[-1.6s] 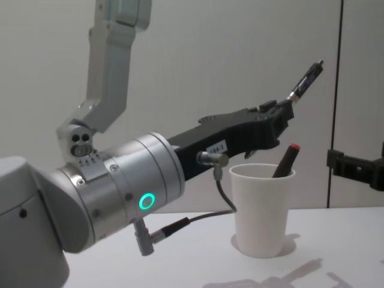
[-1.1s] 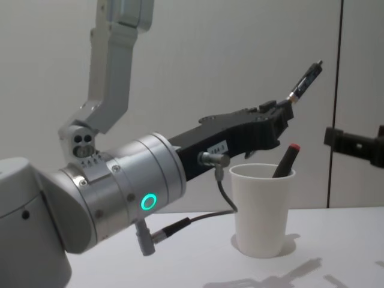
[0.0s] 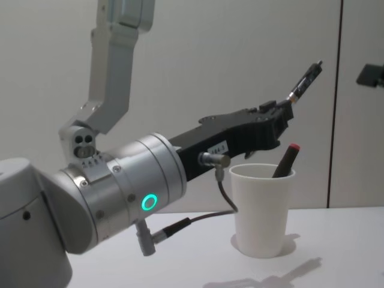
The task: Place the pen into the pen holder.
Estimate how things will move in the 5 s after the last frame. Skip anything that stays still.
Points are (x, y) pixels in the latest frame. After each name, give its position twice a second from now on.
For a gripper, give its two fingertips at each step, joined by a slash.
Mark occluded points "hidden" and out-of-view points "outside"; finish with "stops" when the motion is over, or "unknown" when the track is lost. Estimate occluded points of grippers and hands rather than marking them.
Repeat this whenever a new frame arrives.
black pen: (285, 109) (285, 109) (285, 109) (285, 109) (285, 109) (285, 109) (285, 110) (285, 110) (289, 116) (294, 113) (300, 98)
left gripper: (290, 109)/(274, 106) (290, 109)/(274, 106) (290, 109)/(274, 106) (290, 109)/(274, 106) (290, 109)/(274, 106) (290, 109)/(274, 106) (291, 110)/(275, 107) (291, 110)/(275, 107) (303, 108)/(265, 107) (313, 109)/(255, 108) (317, 109)/(251, 109)
right gripper: (361, 76)/(383, 107) (342, 61)/(364, 101) (324, 46)/(345, 95) (307, 46)/(328, 96) (291, 56)/(311, 102) (281, 66)/(298, 102) (284, 75)/(295, 95) (287, 79)/(295, 92) (287, 81)/(295, 92) (291, 78)/(299, 89) (294, 64)/(302, 72)

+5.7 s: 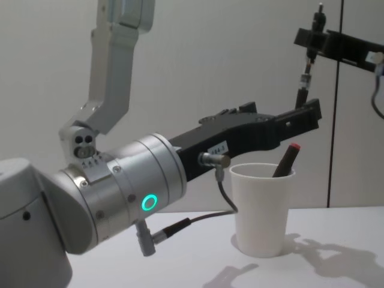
black pen: (309, 67) (293, 80) (278, 113) (263, 167) (250, 197) stops
left gripper: (317, 109)/(251, 109) (317, 109)/(251, 109) (317, 109)/(251, 109) (317, 109)/(251, 109) (317, 109)/(251, 109) (317, 109)/(251, 109) (317, 109)/(251, 109) (315, 110)/(250, 109) (299, 118)/(236, 115) (247, 140)/(189, 127) (203, 148)/(147, 129)
right gripper: (298, 37)/(307, 39) (279, 54)/(288, 59) (263, 87)/(271, 93) (251, 104)/(269, 99) (257, 119)/(274, 102) (273, 109)/(301, 93) (290, 97)/(330, 83) (312, 92)/(360, 79) (321, 108)/(371, 96) (327, 146)/(381, 137) (331, 158)/(383, 149)

